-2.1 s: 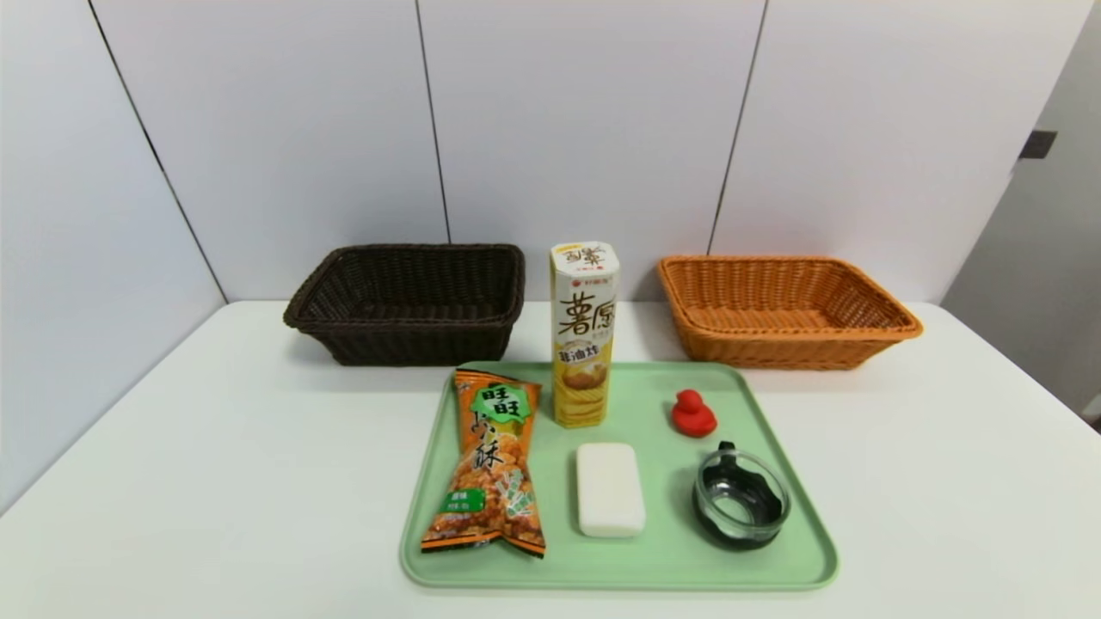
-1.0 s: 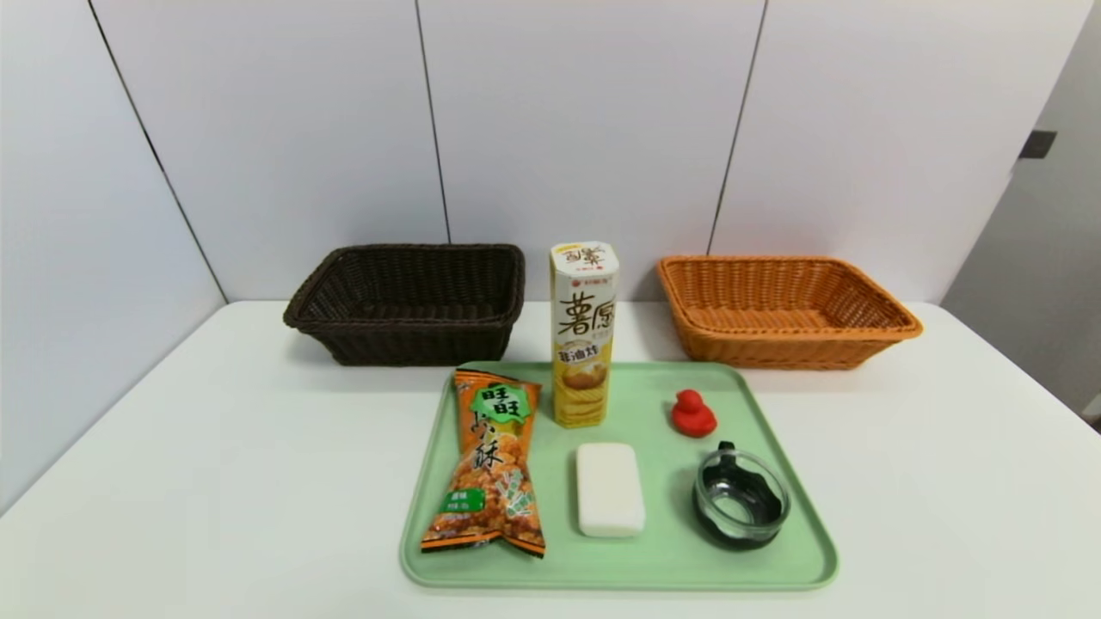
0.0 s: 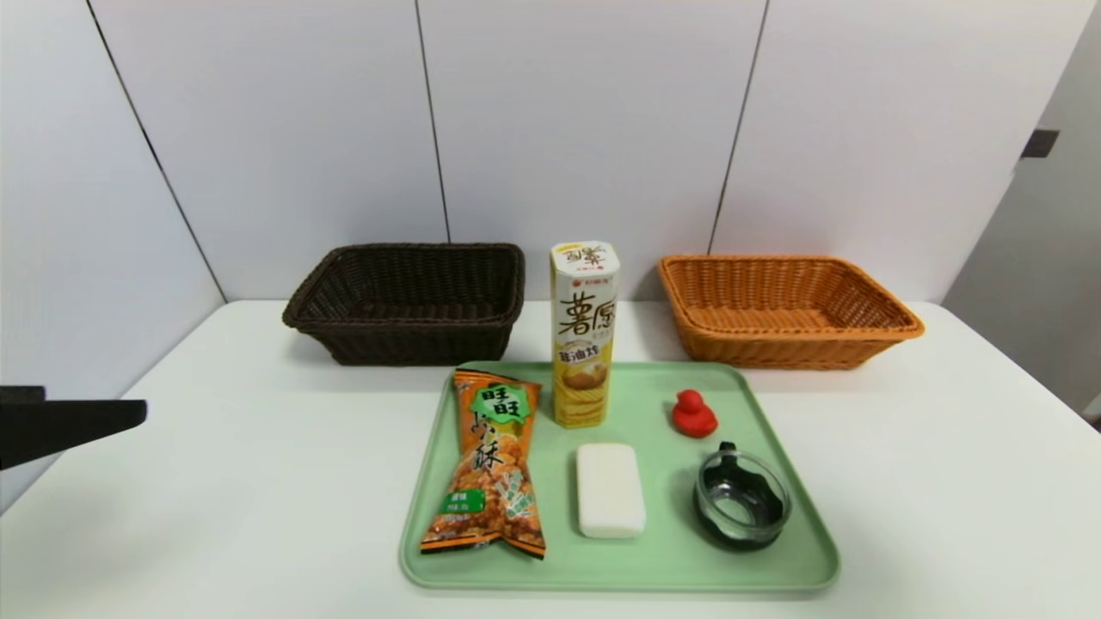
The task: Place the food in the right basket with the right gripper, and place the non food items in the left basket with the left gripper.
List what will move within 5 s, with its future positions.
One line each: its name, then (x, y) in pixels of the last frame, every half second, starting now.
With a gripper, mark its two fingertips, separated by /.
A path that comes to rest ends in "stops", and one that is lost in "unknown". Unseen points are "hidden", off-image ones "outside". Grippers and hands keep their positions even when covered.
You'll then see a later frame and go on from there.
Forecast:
robot's left gripper: (51, 394)/(148, 400) (218, 344)/(322, 356) (169, 400)/(280, 413) (65, 453)/(179, 474) (26, 519)/(137, 552) (38, 523)/(150, 556) (49, 522)/(161, 554) (48, 526)/(160, 559) (52, 521)/(164, 555) (67, 514)/(179, 547) (79, 515)/(192, 548)
robot's right gripper: outside (902, 282)/(1011, 326) (674, 355)/(803, 369) (558, 376)/(692, 362) (535, 425)/(653, 384) (557, 423)/(664, 393) (547, 412)/(648, 388) (542, 398)/(640, 374) (558, 390)/(650, 370) (566, 374)/(657, 359) (554, 367)/(641, 354)

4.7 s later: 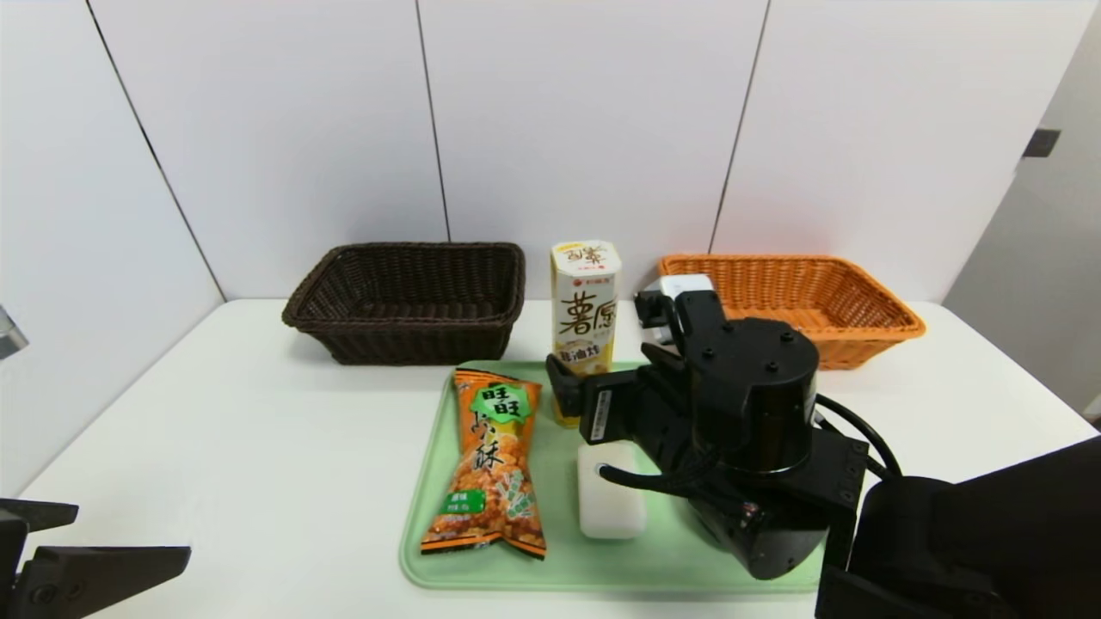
yellow and white potato chip box: (583, 334) (583, 334) (583, 334) (583, 334) (583, 334) (584, 334) (583, 331) (598, 309) (703, 218) (832, 136) (878, 170)
robot's right gripper: (559, 363)/(648, 351) (551, 369)/(638, 354) (542, 352)/(627, 340) (548, 337)/(630, 329) (538, 329)/(619, 323) (536, 329)/(615, 324) (555, 326)/(593, 324) (563, 307)/(602, 305) (663, 218)/(702, 221) (818, 111)/(857, 120) (842, 174)/(879, 181)

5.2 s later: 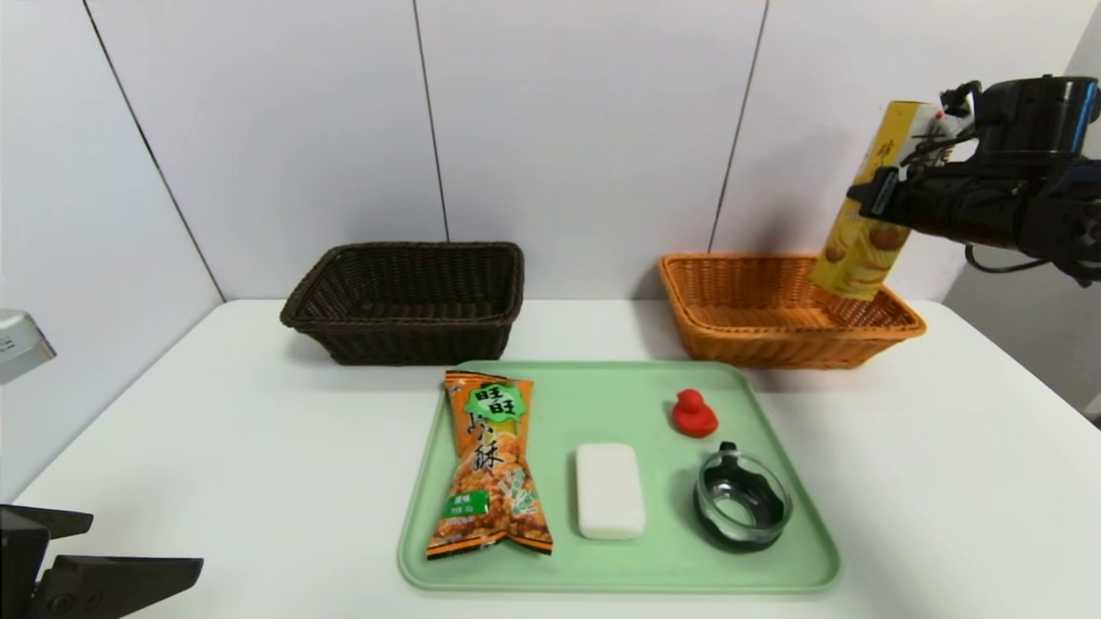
yellow and white potato chip box: (883, 201) (865, 221) (855, 231) (844, 242) (833, 251) (826, 254) stops
robot's left gripper: (87, 523)/(196, 559) (90, 525)/(199, 561) (89, 524)/(198, 559) (89, 522)/(198, 557) (87, 522)/(197, 558) (87, 522)/(196, 557) (84, 522)/(192, 558) (63, 527)/(171, 563) (34, 508)/(142, 544) (92, 417)/(198, 430) (164, 384)/(263, 392)
robot's right gripper: (852, 196)/(887, 204) (844, 214)/(877, 221) (833, 230)/(866, 237) (823, 232)/(854, 238) (809, 234)/(851, 242) (802, 220)/(860, 231) (824, 169)/(900, 178) (857, 2)/(958, 13) (673, 157)/(771, 166) (516, 329)/(608, 318) (480, 404)/(565, 382)

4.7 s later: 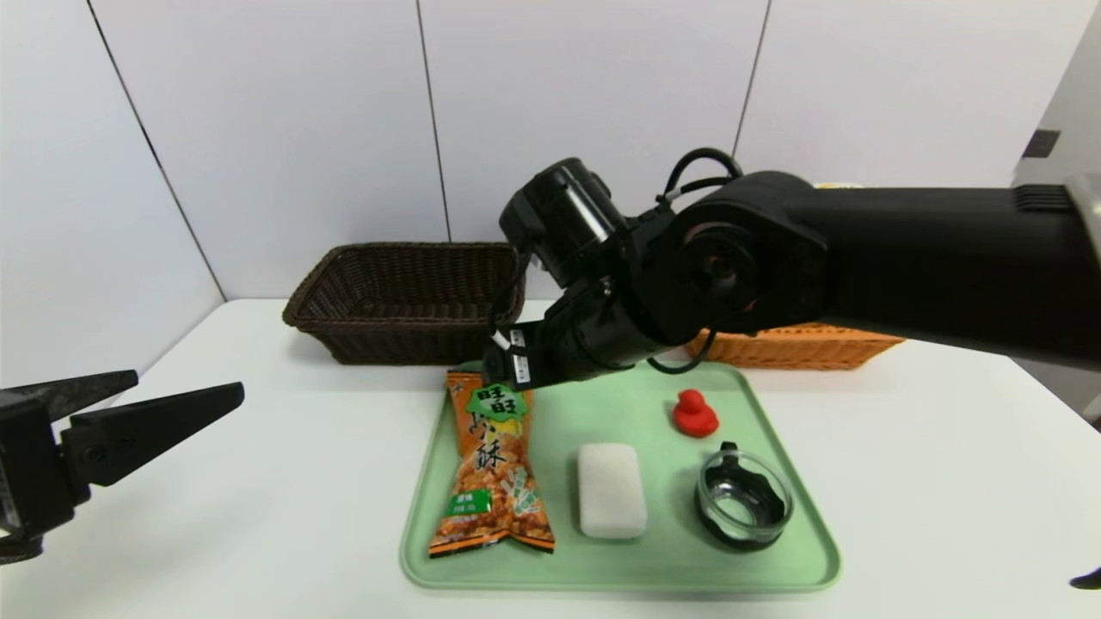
orange snack bag: (490, 464) (490, 464) (490, 464) (490, 464) (490, 464) (489, 464) (485, 458) (481, 450) (481, 400) (554, 255) (679, 182)
robot's left gripper: (140, 383)/(240, 391) (174, 395)/(272, 404) (179, 404)/(277, 415) stops
robot's right gripper: (492, 377)/(580, 358) (469, 413)/(553, 391) (457, 427)/(543, 408) (448, 439)/(535, 421) (445, 452)/(532, 432) (464, 447)/(518, 435) (483, 440)/(504, 435) (479, 433)/(499, 429) (447, 402)/(471, 401) (517, 225)/(538, 230) (680, 162)/(696, 164)

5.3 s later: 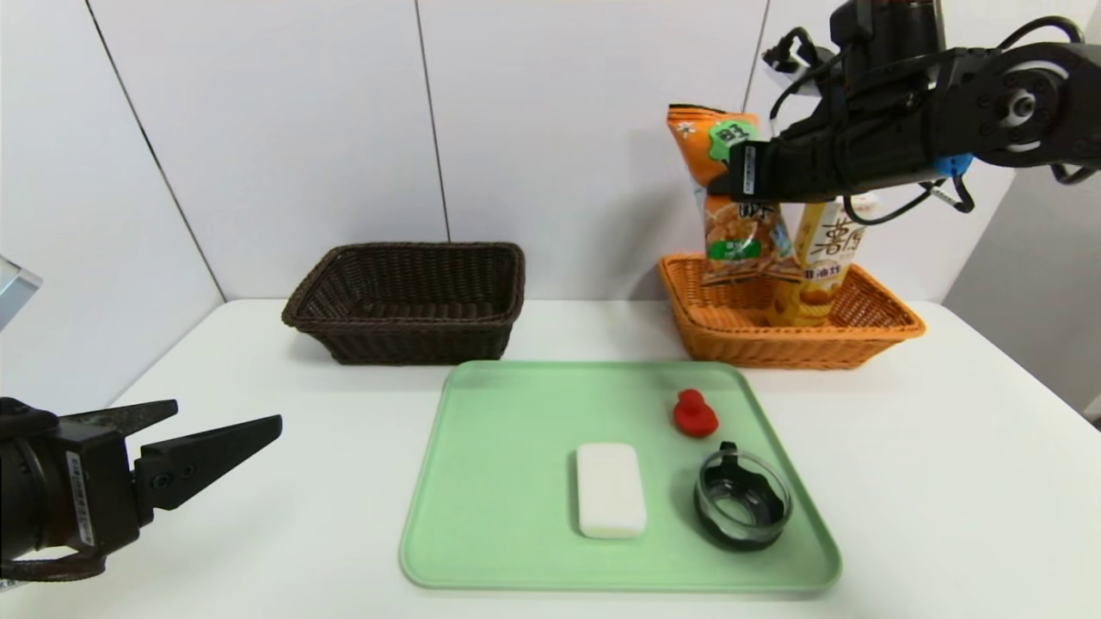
orange snack bag: (735, 194) (738, 219) (738, 233) (735, 243) (732, 251) (730, 259) (729, 266) stops
robot's left gripper: (177, 410)/(275, 420) (179, 410)/(277, 421) (181, 408)/(280, 419) (186, 408)/(284, 419) (187, 409)/(286, 420) (192, 409)/(291, 420) (198, 410)/(296, 421) (199, 410)/(297, 420) (209, 384)/(307, 391) (291, 319)/(389, 324) (418, 327)/(522, 341)
robot's right gripper: (718, 188)/(734, 189) (730, 210)/(745, 211) (728, 240)/(742, 240) (728, 239)/(742, 239) (728, 247)/(742, 247) (726, 250)/(740, 250) (722, 252)/(745, 252) (712, 247)/(760, 248) (711, 215)/(782, 220) (760, 215)/(850, 218) (873, 317)/(987, 324)

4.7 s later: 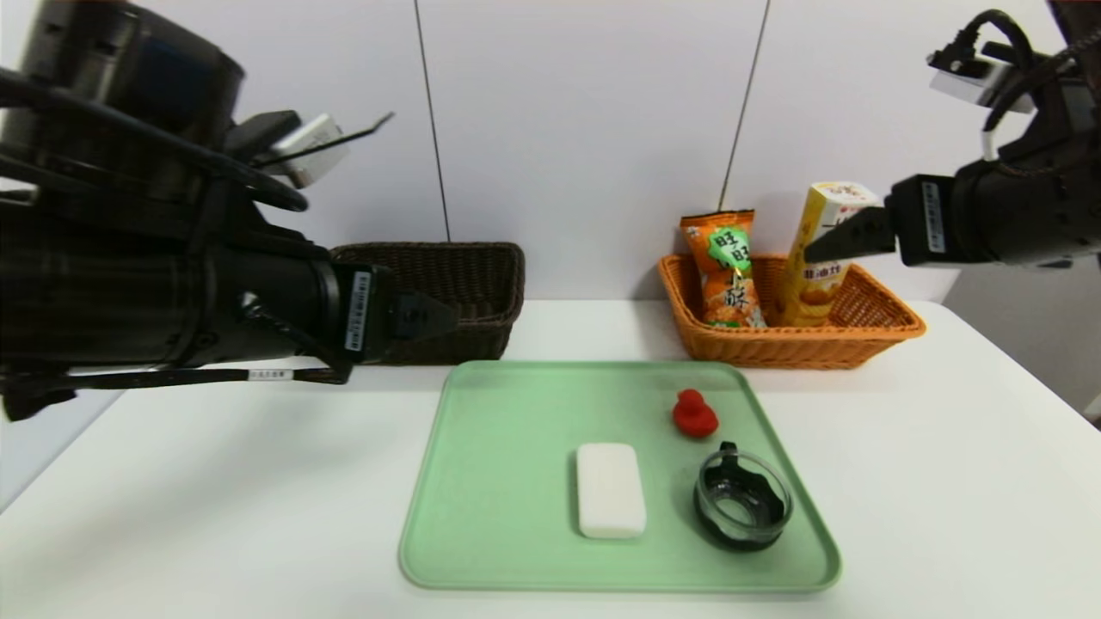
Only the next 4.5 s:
robot's left gripper: (347, 308)/(448, 318) (467, 349)/(574, 362) (533, 418)/(636, 441) (548, 440)/(645, 458) (561, 447)/(659, 462) (564, 462)/(661, 473) (562, 470)/(658, 479) (562, 472)/(657, 482) (562, 473)/(656, 484) (579, 479)/(645, 488)
robot's right gripper: (811, 253)/(911, 254) (907, 357)/(1025, 362) (951, 378)/(1074, 394) (957, 389)/(1079, 412) stops

